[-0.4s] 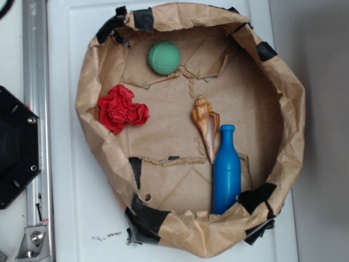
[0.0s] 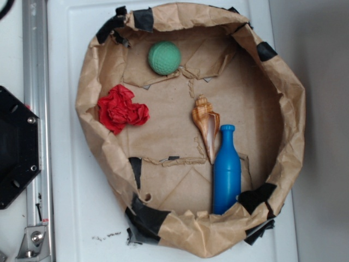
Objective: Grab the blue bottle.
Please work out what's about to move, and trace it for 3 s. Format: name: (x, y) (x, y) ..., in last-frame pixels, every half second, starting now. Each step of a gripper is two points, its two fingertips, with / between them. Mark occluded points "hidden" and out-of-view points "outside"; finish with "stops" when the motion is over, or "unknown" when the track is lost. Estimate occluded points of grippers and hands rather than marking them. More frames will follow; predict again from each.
blue bottle: (227, 172) (227, 172) (227, 172) (228, 174) (228, 176) (218, 152) (194, 105)
black robot gripper: outside outside (183, 134)/(221, 109) (192, 155)/(231, 137) (208, 191)/(249, 185) (206, 164)/(233, 150) (188, 117)/(203, 94)

